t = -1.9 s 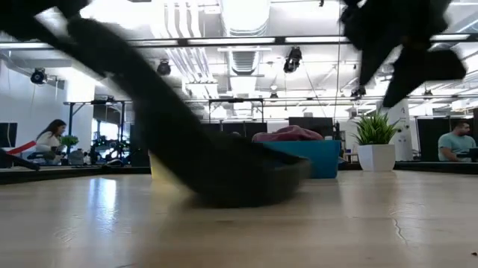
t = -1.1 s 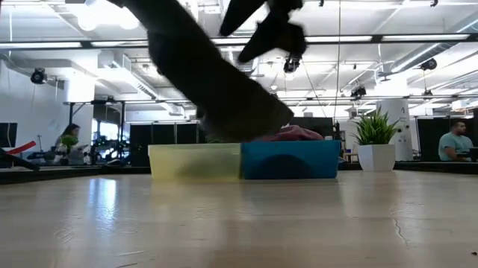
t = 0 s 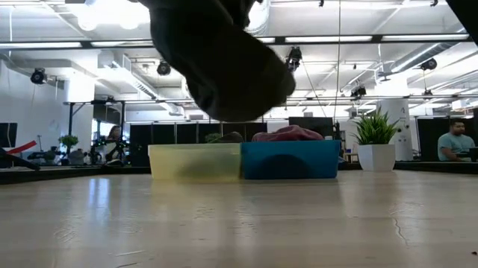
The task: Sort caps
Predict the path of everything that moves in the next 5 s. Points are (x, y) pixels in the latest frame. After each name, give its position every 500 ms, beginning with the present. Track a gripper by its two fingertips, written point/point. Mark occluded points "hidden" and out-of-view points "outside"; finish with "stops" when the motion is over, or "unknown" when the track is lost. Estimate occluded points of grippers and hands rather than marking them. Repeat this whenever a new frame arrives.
black cap: (213, 48) (209, 48) (166, 108) (45, 153) (179, 63) (178, 49) (183, 47) (191, 46) (194, 49) (201, 68) (212, 95)
robot's left gripper: outside outside (99, 27)/(98, 28) outside outside outside outside outside outside (152, 28)/(152, 28) (173, 34)/(172, 35)
robot's right gripper: (189, 56)/(202, 72) (216, 114)/(226, 121) (221, 24)/(230, 41) (253, 108)/(269, 123) (256, 110)/(271, 125) (257, 68)/(270, 90) (248, 52)/(260, 79) (246, 80)/(259, 103) (240, 76)/(248, 91) (229, 38)/(229, 39) (196, 105)/(196, 105)

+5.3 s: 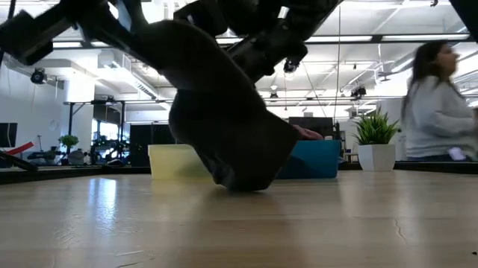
black cap: (218, 112) (217, 121) (215, 130) (220, 124) (232, 112) (226, 100) (217, 82) (211, 98) (206, 119) (201, 141) (199, 137)
robot's left gripper: (167, 69)/(166, 70) (166, 91)/(165, 92) (164, 94)/(163, 95) (171, 87)/(170, 88) (180, 69)/(179, 70) (181, 71)/(180, 72) (192, 35)/(192, 36) (190, 56)/(191, 55) (189, 95)/(190, 94) (192, 120)/(194, 117) (203, 116)/(211, 108)
robot's right gripper: (173, 104)/(174, 104) (183, 108)/(193, 125) (203, 13)/(205, 50) (236, 114)/(243, 124) (228, 153)/(233, 161) (237, 71)/(241, 84) (278, 37)/(283, 44) (284, 49)/(291, 57) (287, 57)/(292, 63) (288, 62)/(293, 66) (289, 63)/(294, 68)

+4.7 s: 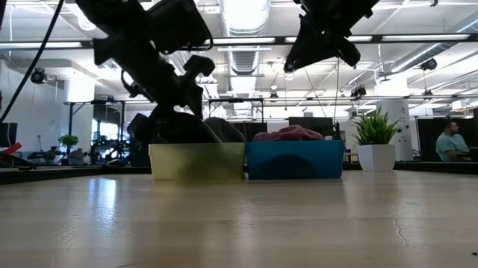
black cap: (200, 145) (198, 137) (197, 147) (201, 148) (206, 148) (211, 146) (211, 138) (213, 150) (218, 155) (221, 157) (212, 156)
yellow plastic bin: (197, 162) (197, 162) (198, 162) (204, 162) (209, 162) (214, 162) (215, 162) (216, 162) (219, 162) (221, 162) (212, 162)
blue plastic bin: (295, 159) (295, 159) (296, 159) (301, 159) (306, 159) (312, 159) stops
maroon cap: (290, 150) (290, 150) (290, 150) (293, 150) (296, 150) (301, 150) stops
robot's left gripper: (195, 127)/(201, 119) (202, 92)/(211, 84) (174, 77)/(178, 76) (176, 107)/(172, 113) (189, 127)/(188, 131) (205, 129)/(204, 131) (202, 96)/(204, 97) (189, 91)/(191, 91) (217, 131)/(219, 132) (224, 133)/(227, 134) (196, 153)/(199, 153)
robot's right gripper: (288, 62)/(294, 68) (289, 64)/(294, 68) (289, 65)/(294, 69) (295, 76)/(300, 80) (295, 76)/(299, 80) (295, 76)/(300, 80) (295, 77)/(300, 81) (295, 77)/(299, 81) (289, 79)/(293, 83) (288, 78)/(292, 82) (279, 72)/(282, 77)

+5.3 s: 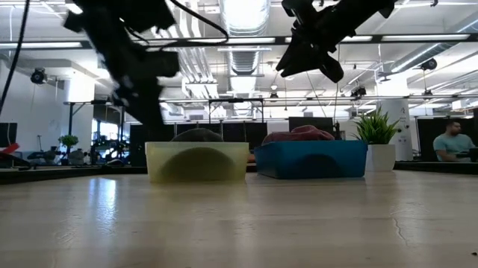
black cap: (197, 156) (197, 156) (197, 156) (197, 156) (195, 154) (186, 145) (178, 136) stops
yellow plastic bin: (197, 162) (197, 162) (197, 162) (197, 162) (194, 161) (184, 152) (173, 144) (175, 141) (177, 139) (179, 136) (180, 132)
grey cap: (198, 152) (198, 152) (198, 152) (198, 152) (199, 150) (204, 140) (209, 130) (210, 130) (212, 130) (213, 130) hidden
robot's left gripper: (167, 137)/(169, 136) (195, 95)/(198, 91) (198, 148)/(199, 146) (185, 132)/(186, 134) (174, 153)/(173, 155) (97, 173)/(96, 173) (86, 154)/(86, 154) (76, 150)/(76, 150) (85, 145)/(85, 145) (94, 147)/(94, 147) (106, 143)/(106, 143)
robot's right gripper: (277, 70)/(280, 75) (261, 81)/(264, 86) (254, 79)/(257, 83) (254, 84)/(258, 88) (254, 85)/(258, 89) (238, 85)/(241, 90) (259, 94)/(259, 97) (255, 129)/(254, 131) (246, 158)/(245, 160) (247, 140)/(245, 142) (259, 122)/(256, 124)

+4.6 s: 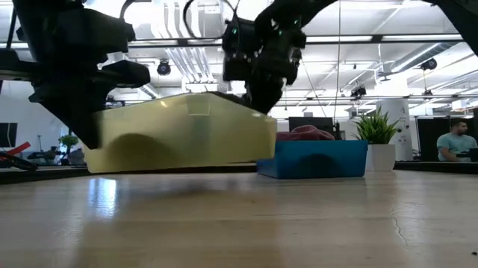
black cap: (179, 132) (181, 134) (187, 141) (199, 147) (223, 148) (238, 145) (240, 142) (234, 153) (232, 156) stops
yellow plastic bin: (179, 135) (181, 131) (186, 139) (197, 147) (220, 154) (235, 154) (238, 151) (233, 159) stops
blue plastic bin: (311, 159) (311, 159) (313, 159) (314, 159) (327, 159) (348, 159) (350, 159) (341, 159) stops
grey cap: (213, 128) hidden hidden hidden (232, 142) (244, 140) (242, 139) (238, 150) stops
maroon cap: (302, 150) (302, 150) (303, 150) (304, 150) (318, 149) (341, 149) (342, 149) (340, 148) (338, 148) (337, 148) (334, 148)
robot's left gripper: (96, 146)/(96, 146) (111, 144)/(111, 144) (120, 158)/(120, 158) (149, 155)/(149, 155) (189, 162)/(189, 162) (200, 164)/(200, 164) (210, 160)/(210, 160) (202, 160)/(200, 162) (197, 152)/(195, 155) (190, 124)/(188, 126) (183, 123)/(181, 125)
robot's right gripper: (249, 132)/(247, 134) (254, 120)/(252, 122) (251, 117)/(249, 122) (267, 102)/(260, 107) (305, 83)/(302, 92) (362, 111)/(355, 117) (347, 138)/(338, 138) (318, 143)/(311, 144) (320, 138)/(311, 138) (313, 136)/(310, 136) (306, 126)/(303, 126)

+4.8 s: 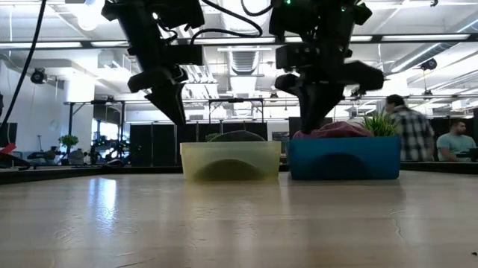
black cap: (231, 156) (231, 156) (231, 156) (224, 156) (213, 156) (214, 156) (223, 156) (223, 156) (223, 156) (228, 156) (232, 156)
yellow plastic bin: (231, 162) (231, 162) (231, 162) (225, 162) (214, 162) (215, 161) (223, 161) (223, 161) (223, 161) (227, 161) (231, 161)
blue plastic bin: (344, 159) (339, 159) (335, 159) (325, 158) (310, 157) (310, 158) (319, 159) stops
grey cap: (237, 153) (237, 153) (237, 153) (228, 154) (213, 154) (211, 154) (219, 154) (219, 154) (219, 154) (227, 154) (238, 154)
maroon cap: (336, 148) (330, 148) (324, 148) (312, 148) (296, 148) (297, 149) (310, 150) stops
robot's left gripper: (183, 124)/(182, 125) (177, 126)/(175, 127) (171, 127)/(169, 129) (166, 129)/(165, 130) (132, 166)/(133, 168) (143, 177)/(144, 178) (171, 176)/(172, 178) (158, 174)/(158, 176) (157, 174)/(158, 176) (174, 172)/(175, 174) (186, 171)/(187, 173)
robot's right gripper: (306, 133)/(306, 133) (319, 142)/(311, 142) (315, 154)/(309, 153) (309, 154)/(309, 154) (292, 146)/(292, 146) (287, 156)/(287, 156) (286, 152)/(282, 151) (281, 112)/(276, 111) (373, 113)/(376, 112) (366, 153)/(367, 153) (360, 156)/(360, 156)

